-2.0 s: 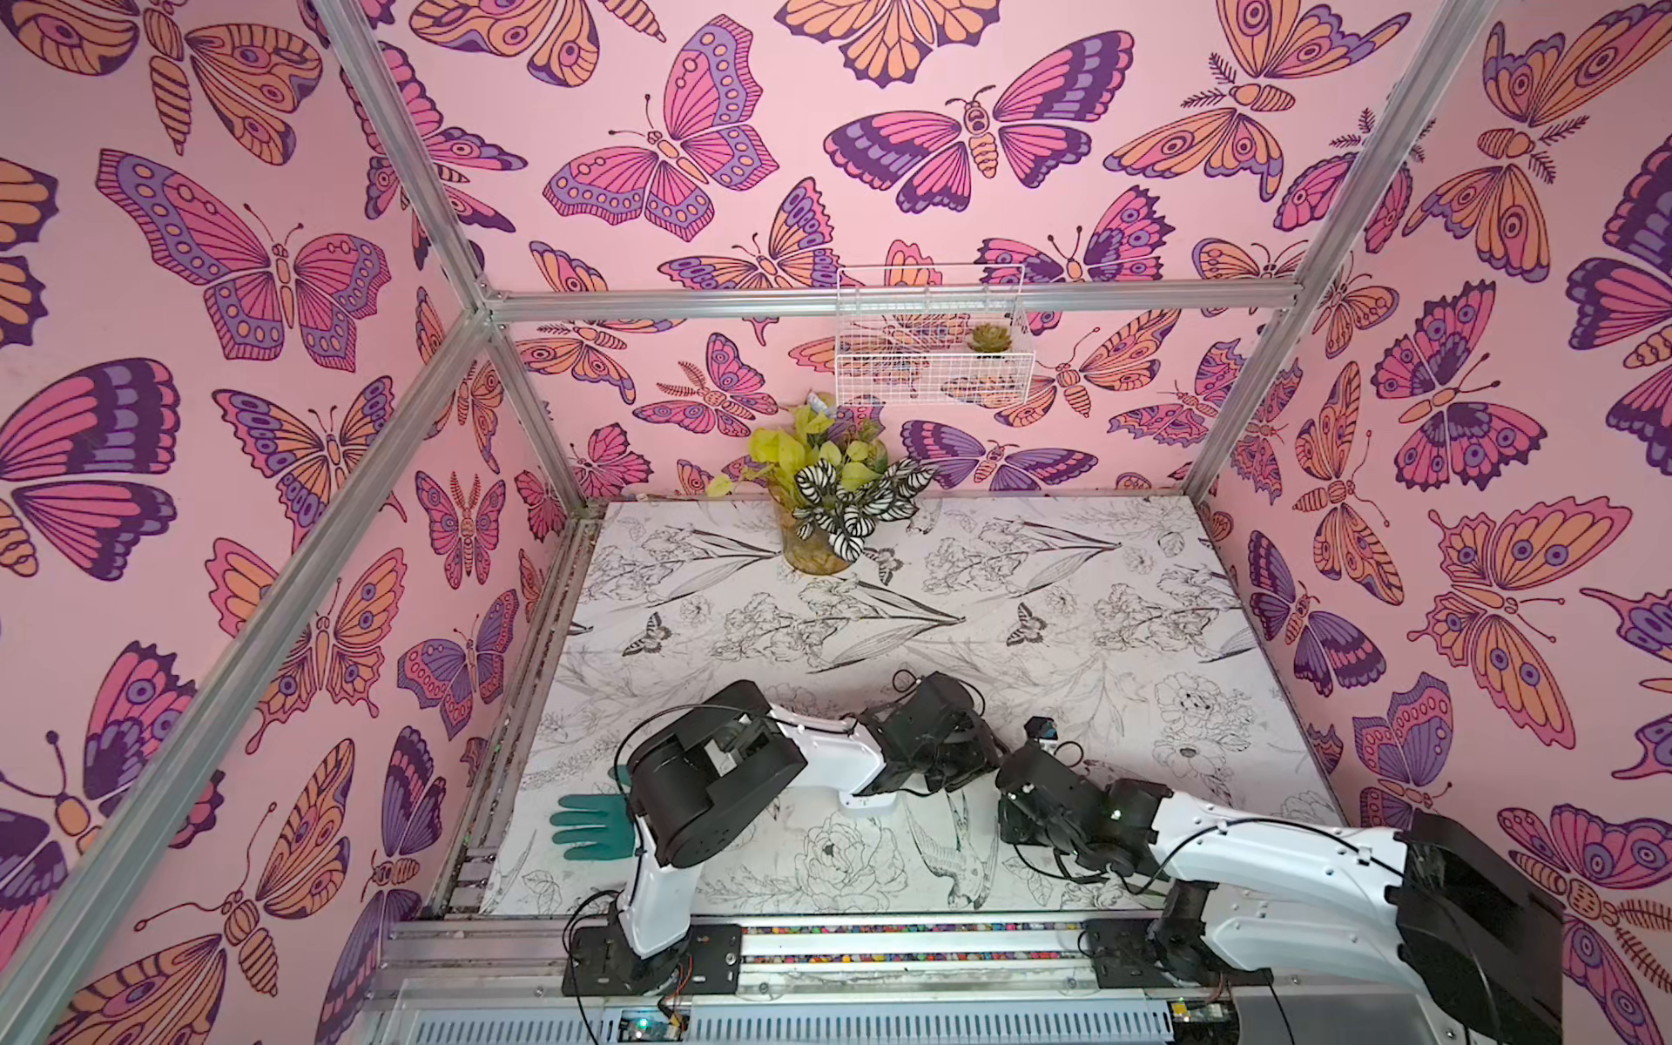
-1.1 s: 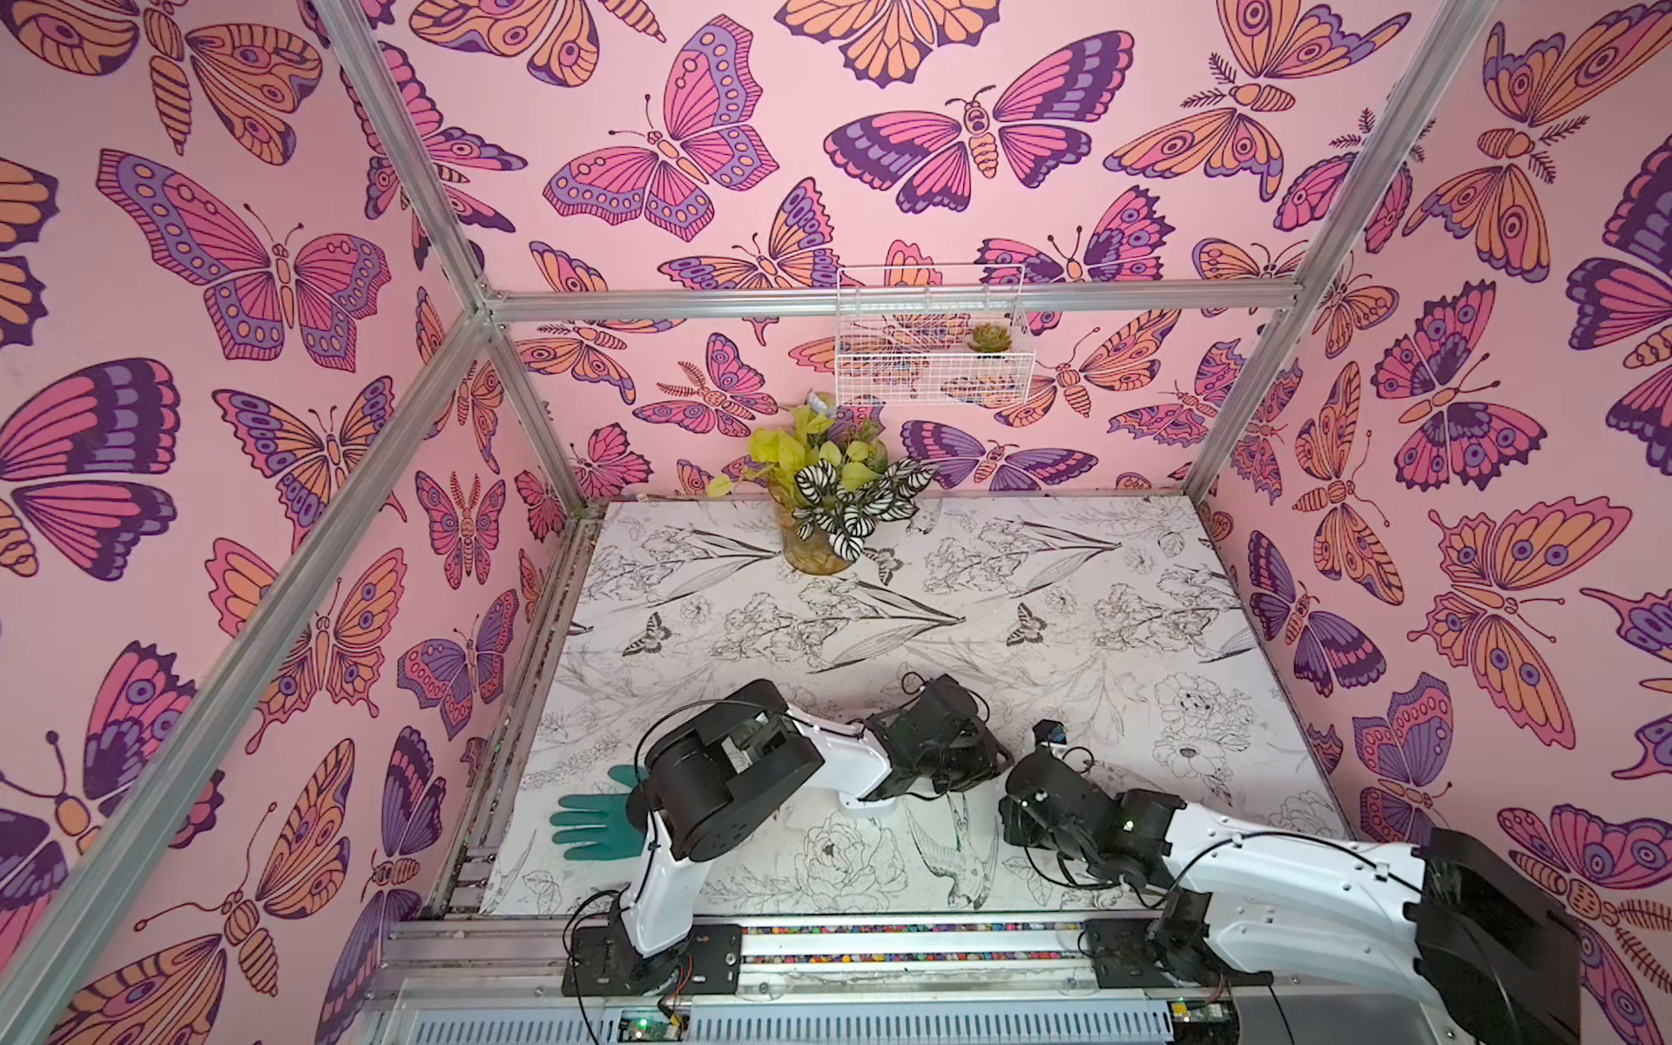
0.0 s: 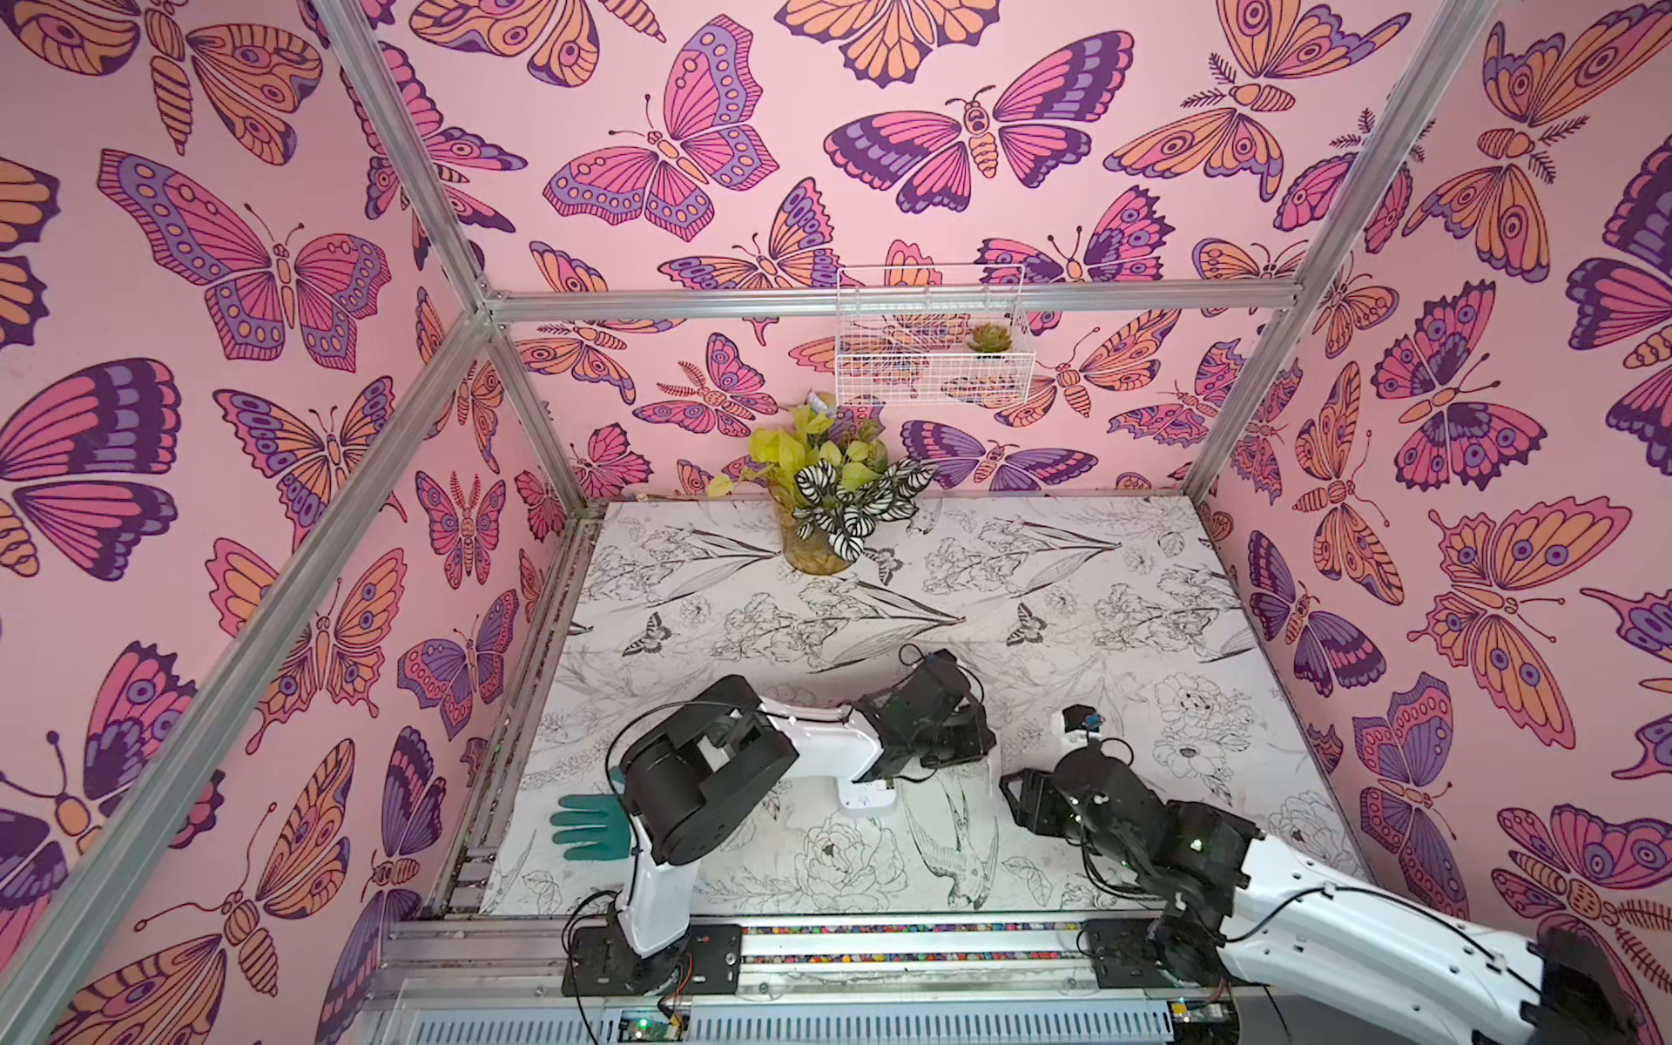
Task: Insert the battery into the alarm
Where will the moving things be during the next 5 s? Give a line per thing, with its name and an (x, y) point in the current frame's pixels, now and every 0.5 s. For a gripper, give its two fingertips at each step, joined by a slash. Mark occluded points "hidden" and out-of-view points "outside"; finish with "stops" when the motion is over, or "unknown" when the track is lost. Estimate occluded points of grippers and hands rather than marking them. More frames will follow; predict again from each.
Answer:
white battery cover: (993, 763) (925, 653) (950, 659) (956, 654) (956, 658) (954, 661) (946, 674) (919, 723) (892, 751) stops
robot's left gripper: (995, 742)/(996, 742) (920, 628)/(922, 628) (944, 630)/(944, 630) (949, 627)/(950, 627) (949, 632)/(950, 631) (948, 635)/(948, 635) (940, 640)/(945, 634) (823, 699)/(854, 682) (808, 762)/(841, 741) stops
robot's right gripper: (1001, 785)/(1036, 791) (1010, 680)/(1029, 695) (967, 650)/(969, 654) (955, 657)/(956, 660) (955, 656)/(956, 658) (955, 658)/(956, 659) (954, 657)/(954, 657) (916, 726)/(917, 727) (889, 744)/(890, 745) stops

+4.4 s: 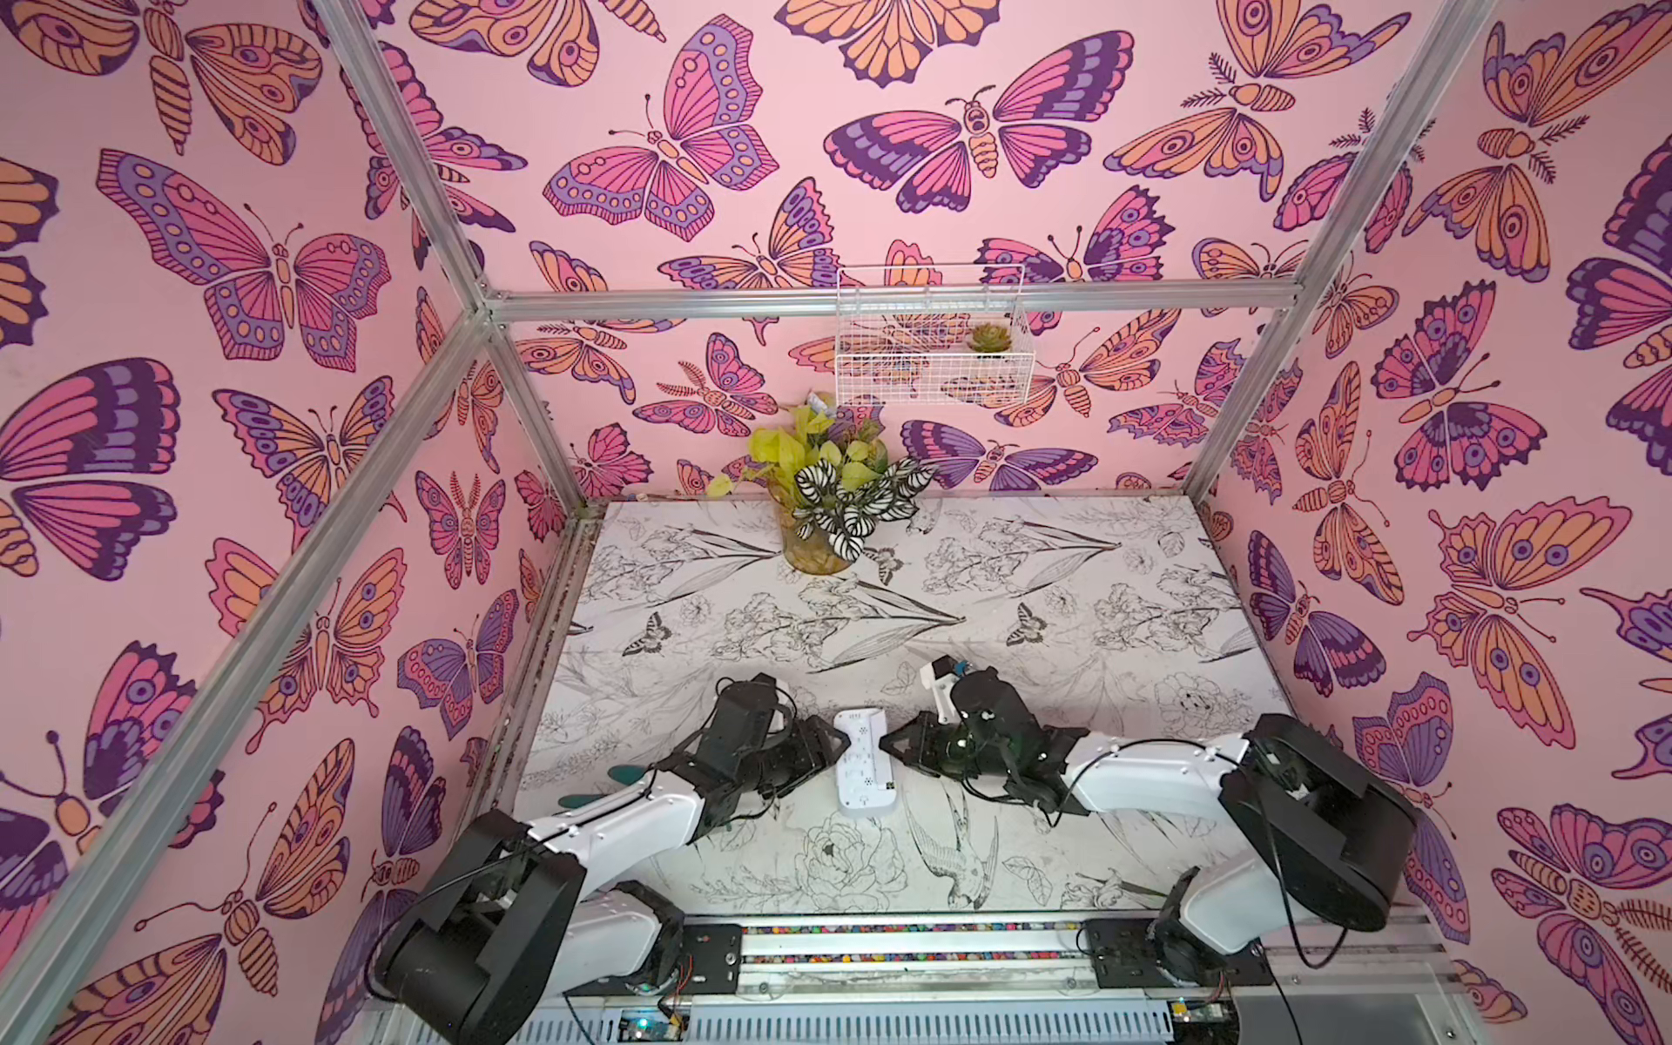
robot's right gripper: (879, 743)/(880, 743) (879, 745)/(879, 745) (884, 746)/(885, 746) (885, 745)/(886, 745) (881, 749)/(882, 750) (881, 750)/(885, 751) (879, 749)/(896, 754) (885, 755)/(905, 759) (907, 772)/(933, 771) (900, 782)/(925, 779) (911, 785)/(926, 783)

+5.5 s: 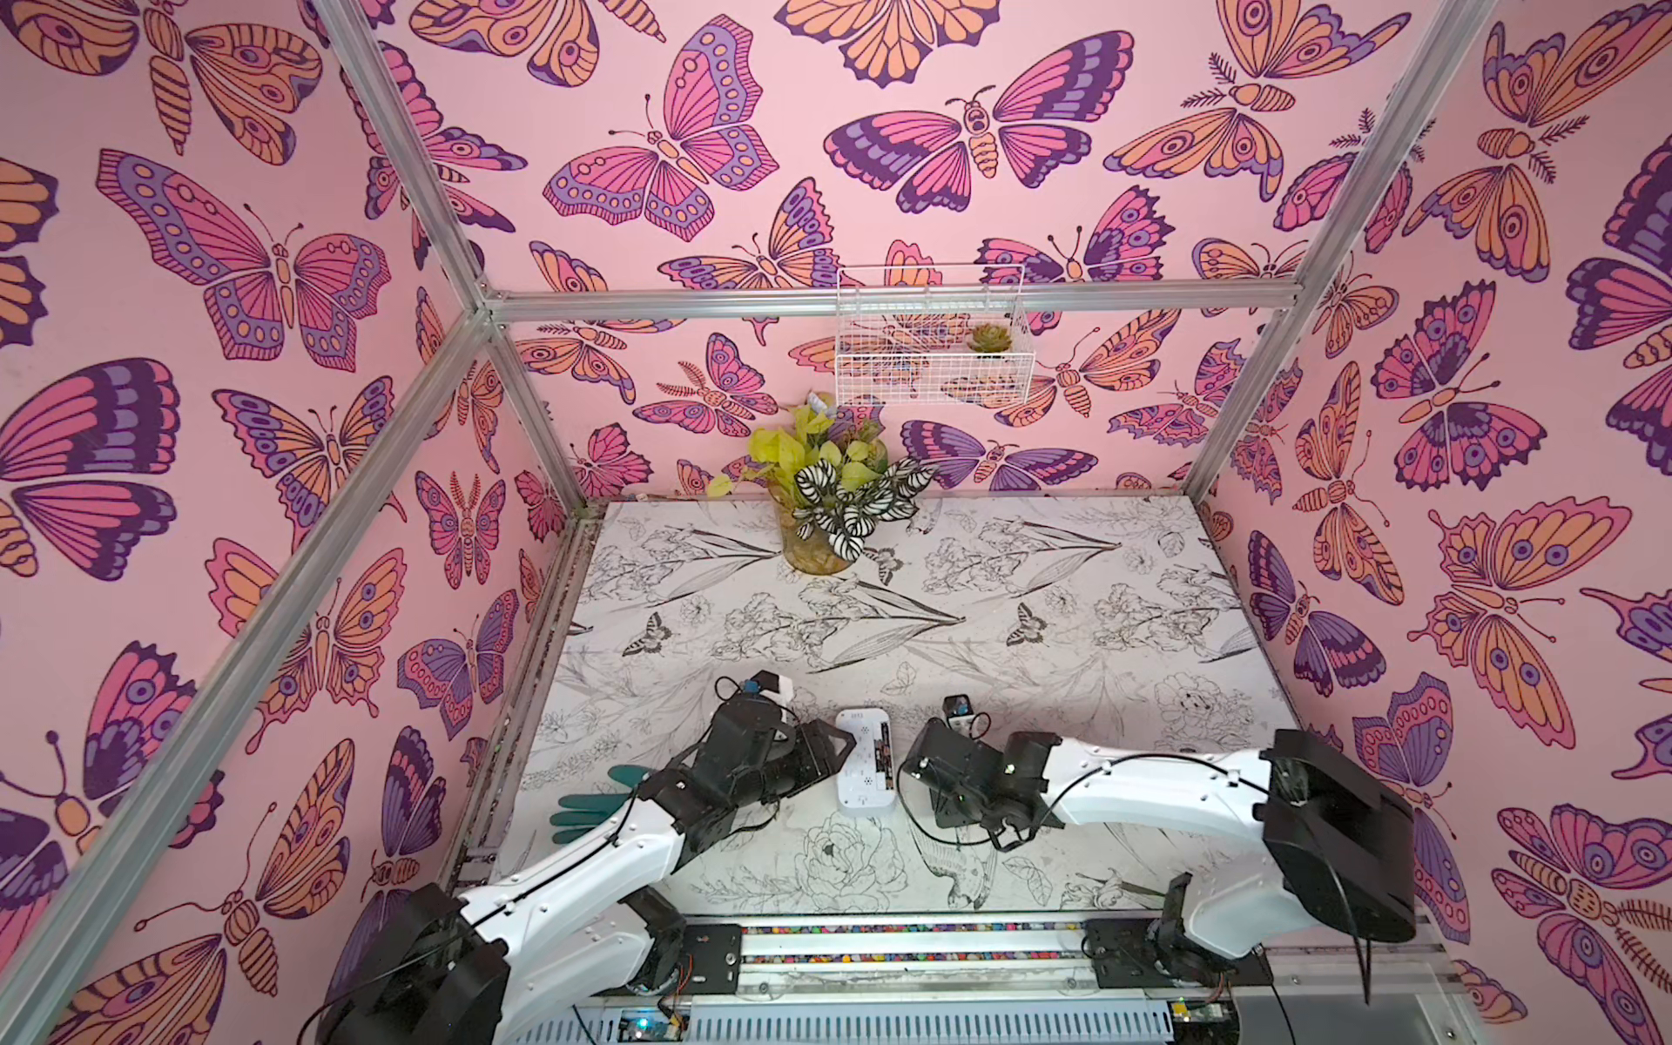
robot's left gripper: (827, 754)/(853, 739) (827, 753)/(854, 738) (848, 751)/(875, 738) (912, 768)/(943, 758) (948, 786)/(979, 776) (963, 795)/(993, 786) (979, 793)/(1001, 785) (982, 796)/(990, 793) (985, 794)/(987, 793) (970, 694)/(971, 693) (899, 681)/(901, 679)
robot's right gripper: (943, 796)/(964, 794) (936, 806)/(964, 802) (948, 810)/(964, 807) (982, 831)/(999, 829) (984, 833)/(1001, 832) (984, 832)/(1000, 832) (981, 831)/(996, 831) (981, 831)/(996, 831) (980, 825)/(1000, 825) (994, 737)/(1025, 724) (940, 734)/(964, 699)

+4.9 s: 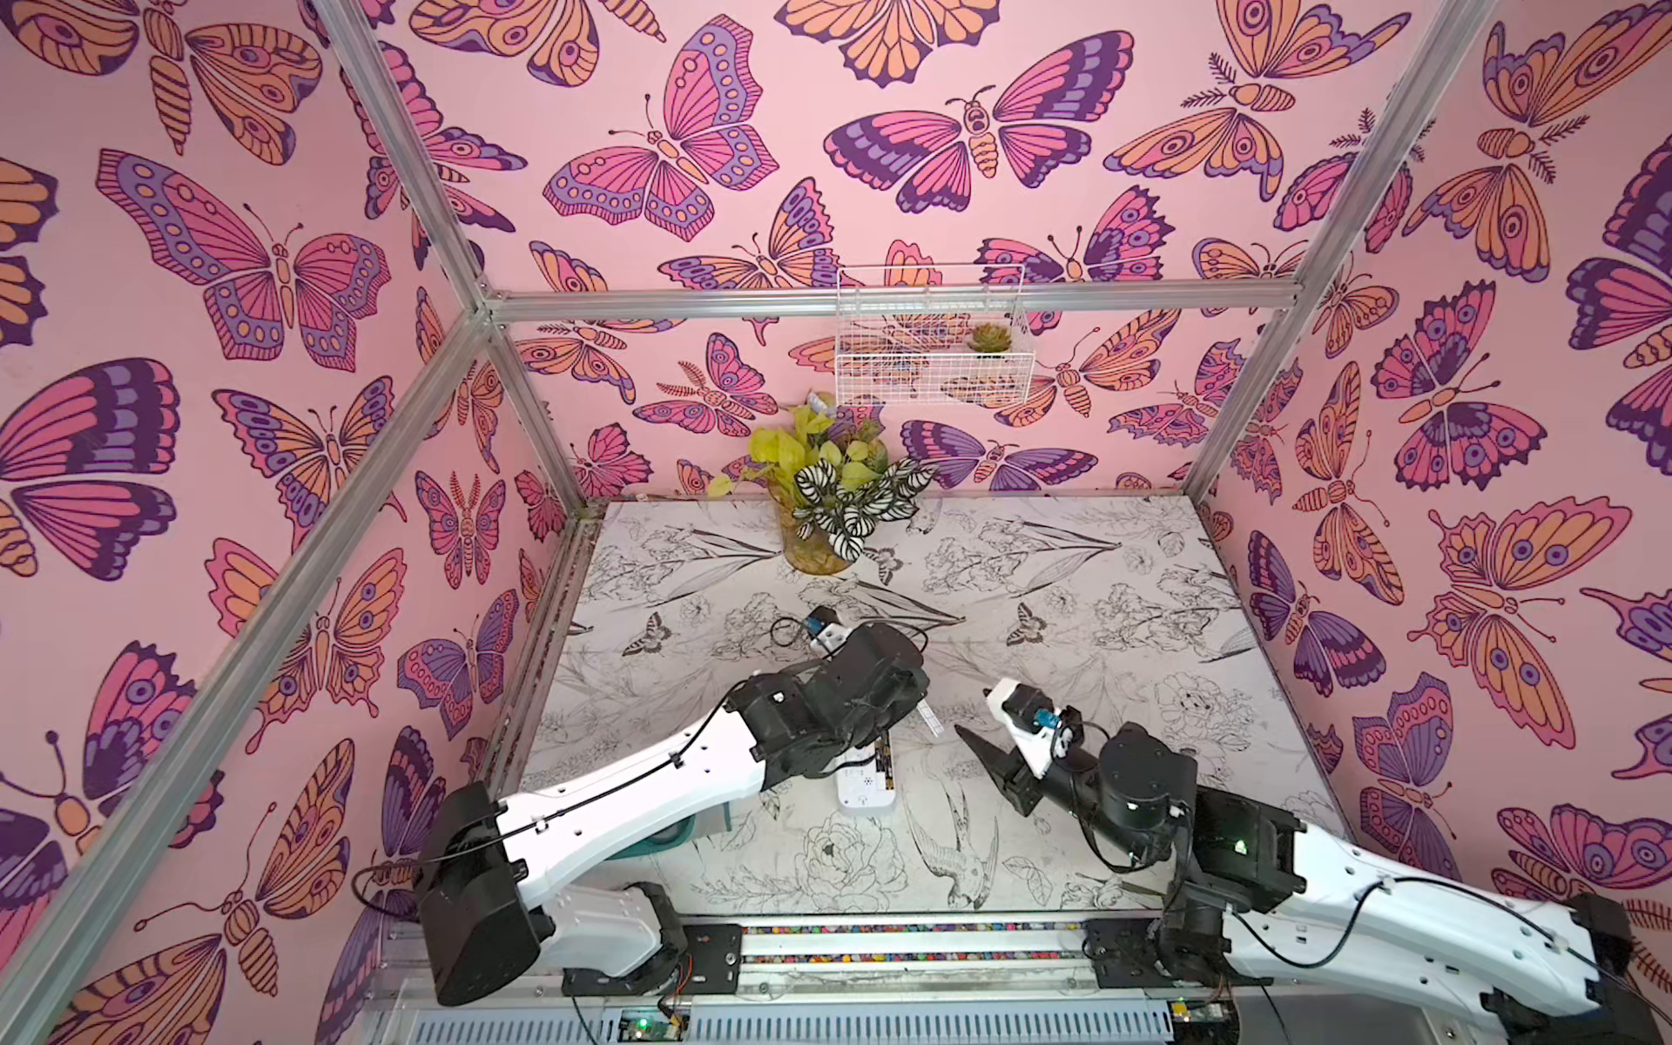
white battery cover: (922, 705) (904, 705) (902, 704) (909, 696) (948, 660) (951, 651) (945, 647) (941, 648) (938, 654) stops
robot's left gripper: (907, 680)/(909, 679) (887, 685)/(889, 684) (887, 689)/(888, 687) (886, 690)/(887, 688) (834, 695)/(871, 667) (929, 674)/(943, 676) (942, 661)/(948, 665) (945, 657)/(948, 659) (921, 650)/(922, 651) (928, 665)/(929, 665) (935, 665)/(935, 665)
robot's right gripper: (954, 725)/(981, 693) (908, 750)/(918, 724) (911, 728)/(914, 721) (917, 720)/(918, 719) (957, 687)/(959, 686) (964, 683)/(965, 682) (961, 676)/(961, 676) (959, 677)/(959, 677) (983, 675)/(1005, 664) (955, 640)/(959, 641) (952, 636)/(952, 635)

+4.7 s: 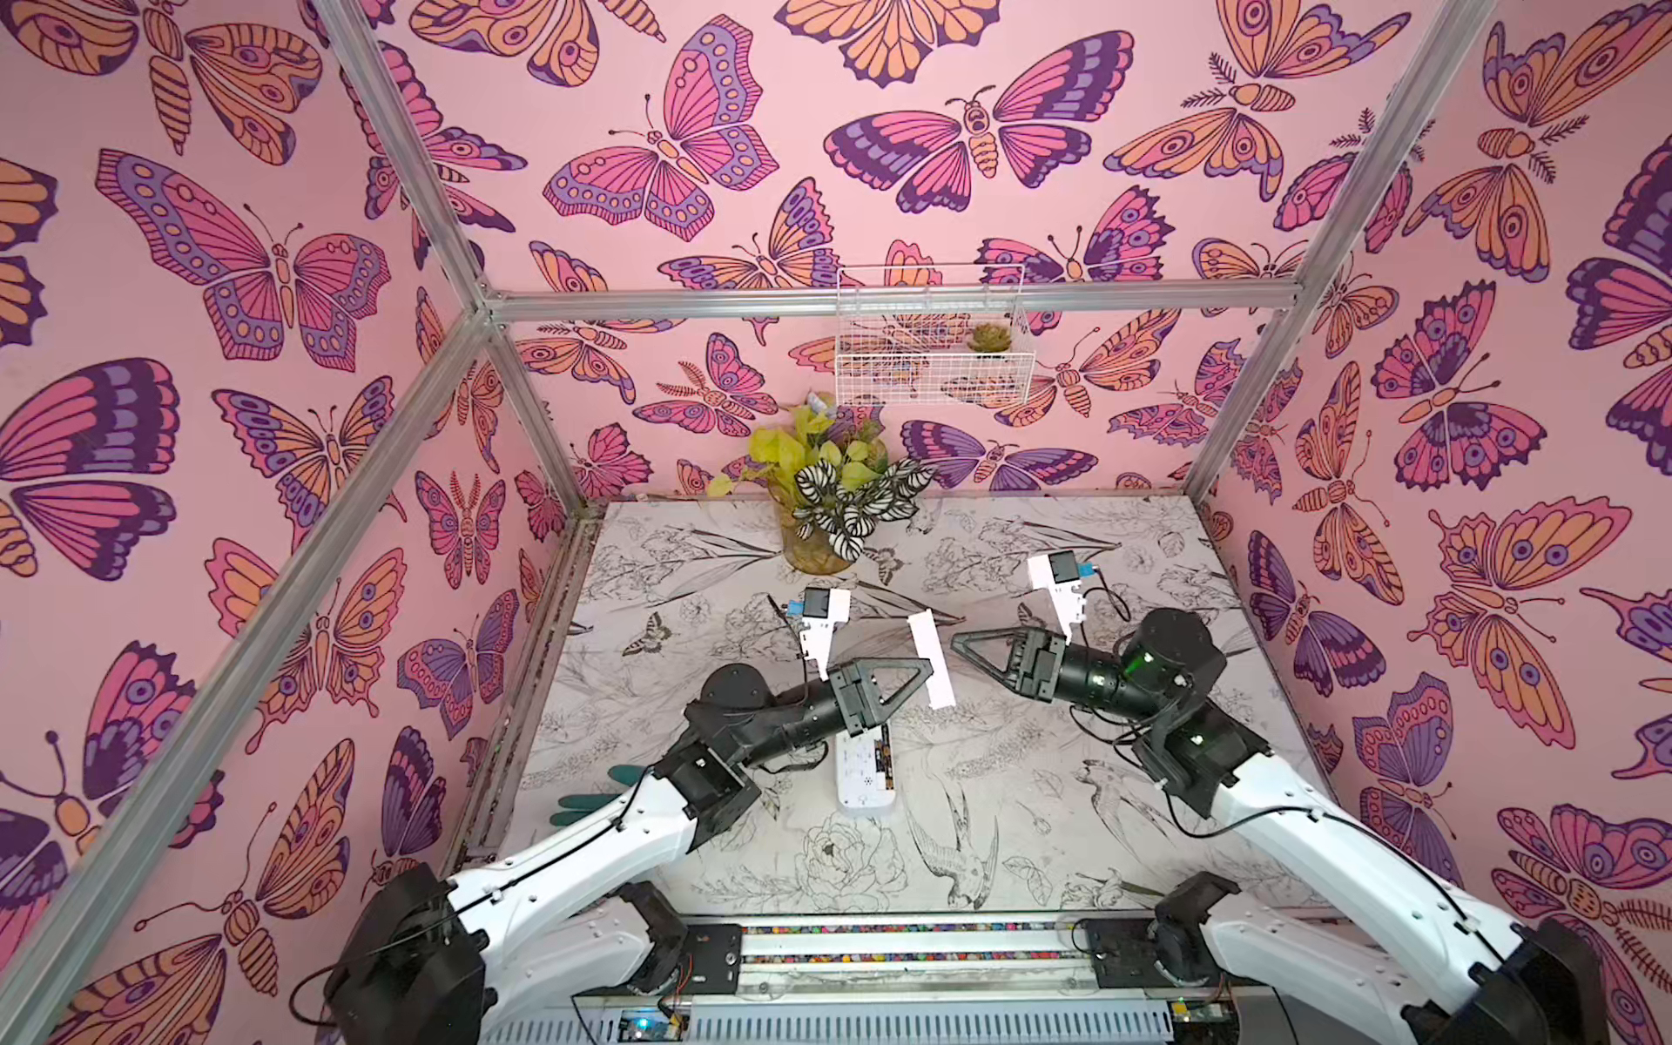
white battery cover: (933, 661) (935, 661) (937, 661) (929, 703) (898, 753) (882, 747) stops
robot's left gripper: (931, 666)/(931, 666) (935, 665)/(936, 665) (935, 665)/(936, 665) (872, 688)/(899, 681) (824, 769)/(851, 757) stops
robot's right gripper: (952, 639)/(953, 639) (940, 644)/(940, 644) (939, 646)/(939, 646) (930, 701)/(930, 701) (901, 747)/(902, 748) (882, 736)/(883, 736) stops

